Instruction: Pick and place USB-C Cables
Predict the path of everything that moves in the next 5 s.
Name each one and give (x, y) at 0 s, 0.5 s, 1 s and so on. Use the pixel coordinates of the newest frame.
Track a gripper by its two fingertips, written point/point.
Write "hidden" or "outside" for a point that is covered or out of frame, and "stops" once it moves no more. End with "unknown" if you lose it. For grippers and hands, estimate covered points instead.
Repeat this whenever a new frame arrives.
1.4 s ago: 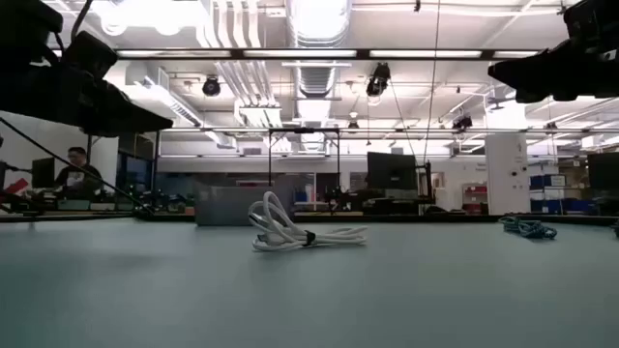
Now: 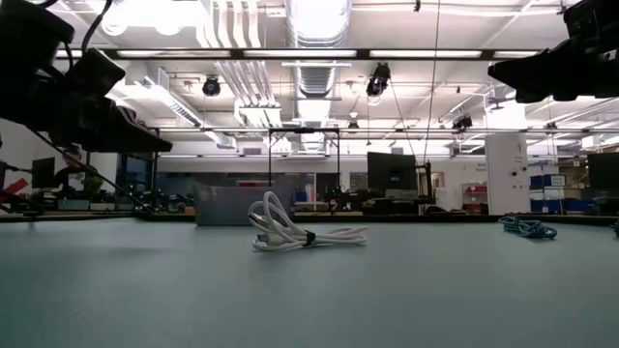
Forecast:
robot's left gripper: (167, 153)/(167, 153) (166, 165)/(166, 165) (162, 183)/(162, 183) (190, 98)/(190, 98) (193, 55)/(193, 55) (194, 17)/(194, 17) (191, 34)/(191, 34) (196, 55)/(196, 55) (199, 60)/(199, 60) stops
robot's right gripper: (492, 92)/(488, 93) (492, 92)/(488, 93) (492, 89)/(488, 92) (490, 77)/(486, 80) (483, 53)/(480, 58) (476, 29)/(475, 35) (467, 53)/(467, 58) (480, 91)/(482, 95) (496, 96)/(499, 100) (486, 105)/(491, 109) (525, 136)/(532, 137)

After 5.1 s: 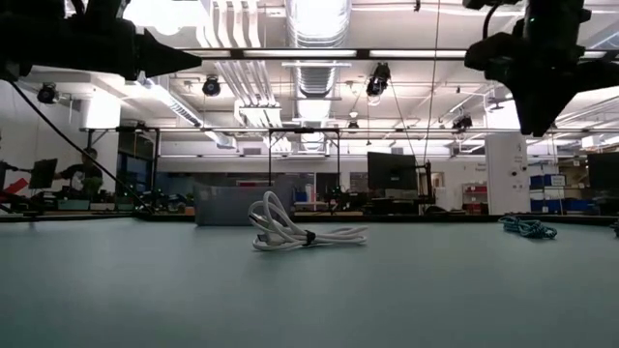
blue braided cable bundle: (528, 228) (528, 228) (528, 228) (528, 228) (528, 228) (531, 228) (514, 214) (467, 183) (392, 125) (335, 117) (297, 120)
robot's left gripper: (199, 59)/(199, 59) (199, 60)/(199, 60) (199, 60)/(199, 60) (199, 60)/(199, 60) (199, 60)/(199, 60) (199, 60)/(199, 60) (199, 60)/(199, 60) (193, 35)/(193, 35) (181, 15)/(181, 15) (179, 10)/(179, 10) (179, 10)/(179, 10)
robot's right gripper: (532, 135)/(539, 136) (529, 155)/(544, 155) (500, 182)/(522, 179) (514, 212)/(536, 208) (514, 230)/(533, 228) (522, 231)/(524, 230) (514, 227)/(515, 227) (453, 183)/(454, 183) (383, 125)/(384, 125) (326, 114)/(326, 115) (293, 122)/(294, 123)

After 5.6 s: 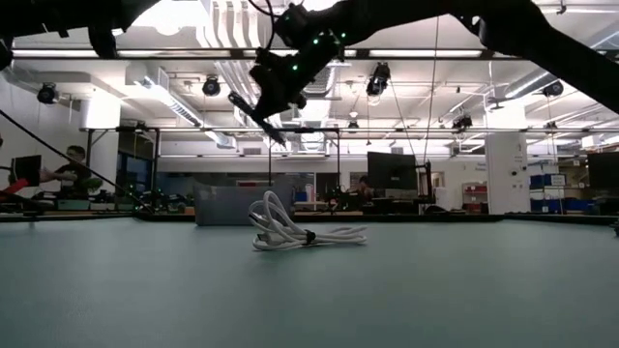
blue braided cable bundle: (257, 118) (239, 131) (220, 144) (214, 145) (217, 139) (224, 146) (228, 161) (236, 165) stops
robot's right gripper: (255, 118)/(255, 118) (233, 143)/(234, 143) (215, 142)/(215, 142) (204, 138)/(205, 138) (214, 129)/(214, 129) (223, 135)/(223, 135) (226, 155)/(226, 155) (232, 156)/(233, 157) (234, 162)/(235, 162) stops

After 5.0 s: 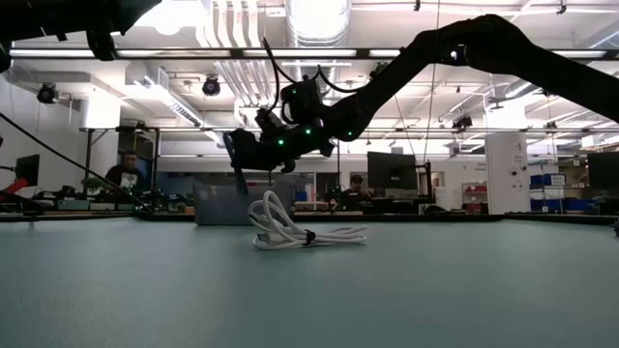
blue braided cable bundle: (236, 169) (236, 169) (236, 169) (236, 169) (236, 171) (236, 182) (237, 200) hidden hidden hidden hidden
robot's left gripper: (165, 2)/(165, 2) (165, 2)/(165, 2) (165, 2)/(165, 2) (165, 1)/(165, 1) (165, 1)/(165, 1) (165, 1)/(165, 1) (165, 1)/(165, 1) (165, 1)/(165, 1) (175, 20)/(175, 20) (202, 74)/(202, 74) (248, 97)/(248, 97)
robot's right gripper: (233, 161)/(234, 162) (233, 162)/(234, 162) (233, 162)/(234, 162) (233, 162)/(235, 163) (233, 162)/(234, 163) (232, 162)/(236, 163) (231, 161)/(238, 163) (256, 140)/(260, 142) (291, 114)/(292, 115) (327, 75)/(327, 76) (352, 61)/(352, 63)

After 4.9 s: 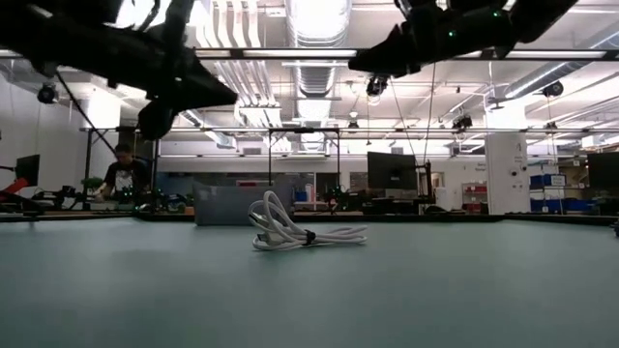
white cable bundle: (301, 229) (301, 229) (301, 229) (301, 229) (301, 229) (301, 229) (300, 229) (293, 226) (264, 207) (242, 137) (236, 131)
robot's left gripper: (237, 97)/(237, 97) (270, 120)/(270, 120) (314, 118)/(314, 118) (343, 154)/(344, 153) (324, 183)/(333, 178) (320, 226)/(328, 228) (316, 250)/(321, 254) (312, 255)/(314, 256) (281, 223)/(280, 223) (259, 142)/(258, 141) (247, 138)/(245, 138)
robot's right gripper: (349, 63)/(349, 64) (363, 50)/(363, 51) (387, 26)/(386, 28) (421, 10)/(419, 12) (428, 6)/(426, 7) (427, 6)/(426, 8) (427, 6)/(425, 8) (427, 6)/(425, 8) (427, 7)/(425, 8) (424, 12)/(422, 13) (423, 13)/(421, 15)

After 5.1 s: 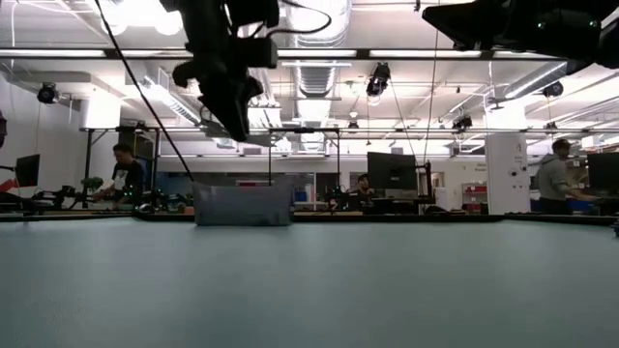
white cable bundle: (235, 132) (245, 141) (250, 142) (250, 143) (244, 156) (237, 177) (236, 186) (240, 190) (240, 197) stops
robot's left gripper: (247, 141)/(245, 141) (255, 146)/(253, 148) (254, 149)/(253, 151) (260, 144)/(259, 146) (254, 158)/(253, 159) (244, 180)/(243, 182) (242, 185)/(242, 186) (250, 196)/(250, 197) (247, 199)/(248, 199) stops
robot's right gripper: (423, 14)/(421, 15) (423, 17)/(422, 19) (397, 14)/(396, 16) (361, 7)/(360, 9) (354, 9)/(353, 11) (354, 9)/(353, 11) (354, 9)/(353, 11) (354, 10)/(353, 12) (353, 14)/(353, 16) stops

